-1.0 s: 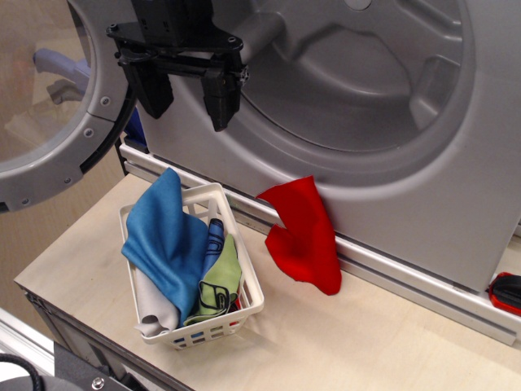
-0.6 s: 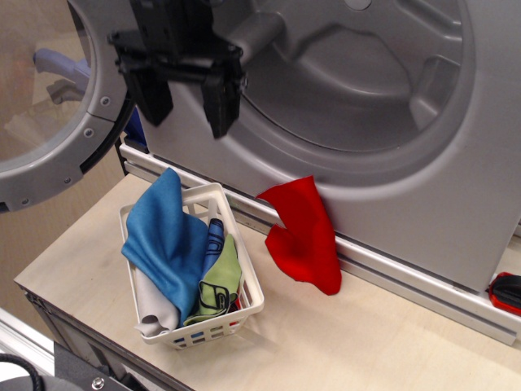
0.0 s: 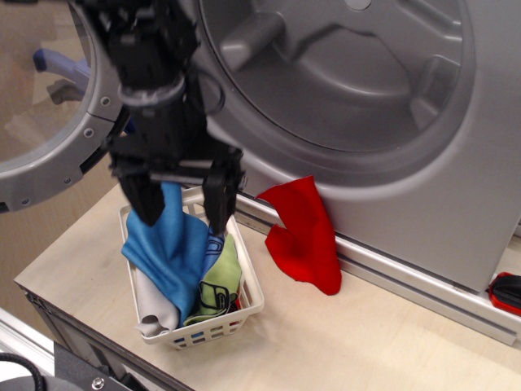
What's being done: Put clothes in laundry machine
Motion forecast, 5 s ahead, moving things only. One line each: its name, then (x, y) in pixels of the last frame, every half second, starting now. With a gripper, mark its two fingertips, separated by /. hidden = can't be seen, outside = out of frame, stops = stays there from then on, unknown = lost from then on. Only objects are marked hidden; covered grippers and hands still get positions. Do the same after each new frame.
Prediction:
bright blue cloth: (167, 244) (167, 246) (169, 254) (175, 263) (180, 268) (185, 268) (193, 272) (196, 225) (200, 143) (271, 120) (333, 97)
light grey cloth: (156, 300) (156, 300) (156, 301) (162, 303) (165, 305) (168, 303) (168, 300) (159, 243) (151, 169) (223, 148) (291, 121)
blue cloth with black pattern: (208, 254) (208, 254) (208, 254) (208, 256) (208, 258) (208, 258) hidden (205, 259) (199, 261) stops
black robot gripper: (151, 224)/(217, 233) (148, 265)/(213, 276) (137, 286)/(198, 298) (151, 292)/(212, 300) (157, 299)/(218, 309) (167, 297)/(205, 301) (172, 279)/(192, 282) (166, 218)/(186, 223) (167, 145)/(186, 151) (241, 123)/(255, 128) (305, 96)/(320, 100)

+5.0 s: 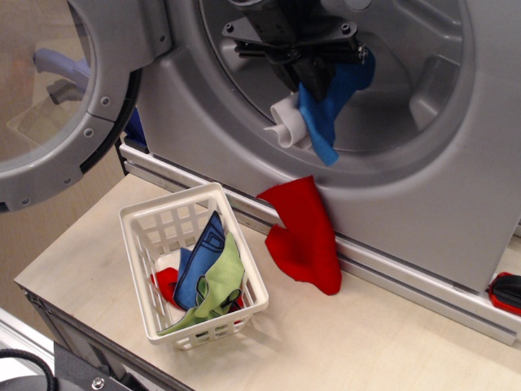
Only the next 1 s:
bright blue cloth: (333, 97) (336, 79) (336, 86)
light grey cloth: (291, 121) (302, 99) (304, 99)
black robot gripper: (305, 96)/(320, 100) (309, 76)/(325, 80) (301, 79)/(331, 82)

